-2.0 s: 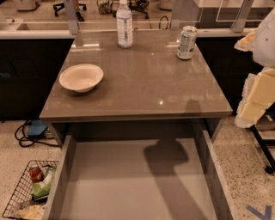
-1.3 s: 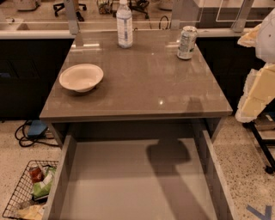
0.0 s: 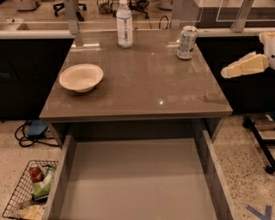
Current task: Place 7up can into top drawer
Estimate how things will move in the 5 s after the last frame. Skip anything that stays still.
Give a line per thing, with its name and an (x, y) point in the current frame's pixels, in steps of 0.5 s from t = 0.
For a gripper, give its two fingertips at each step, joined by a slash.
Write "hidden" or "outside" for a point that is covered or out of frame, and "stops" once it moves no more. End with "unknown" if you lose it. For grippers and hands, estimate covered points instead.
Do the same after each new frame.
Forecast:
robot gripper: (224, 73)/(260, 36) (219, 65)/(260, 30) (219, 63)/(262, 29) (209, 57)/(251, 30) (197, 50)/(238, 31) (185, 46)/(223, 32) (178, 43)/(213, 32) (177, 42)/(206, 32) (177, 40)/(199, 32) (179, 39)/(192, 33) (178, 39)/(191, 33)

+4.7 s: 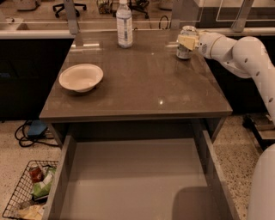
silver-green 7up can: (186, 43) (185, 43) (186, 41) (188, 39) (192, 35) (192, 41) (188, 57) (183, 77) (180, 95) (177, 111) (172, 125)
robot gripper: (179, 39)/(191, 33) (178, 39)/(190, 33) (178, 38)/(191, 32) (180, 35)/(193, 29) (184, 31)/(198, 25) (184, 37)/(199, 29) (179, 55)/(196, 43) (174, 78)/(193, 62) (170, 98)/(189, 79) (167, 115)/(185, 94) (163, 130)/(179, 109)

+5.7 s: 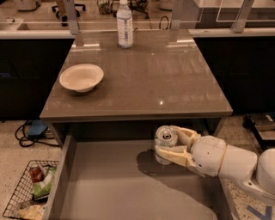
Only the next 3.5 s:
silver-green 7up can: (165, 145) (155, 151) (145, 158) (138, 159) (131, 160) (126, 161) stops
robot gripper: (157, 150)/(171, 129) (148, 157)/(159, 136) (138, 165)/(148, 144) (131, 166)/(141, 145) (124, 168)/(133, 146) (119, 169)/(128, 147) stops

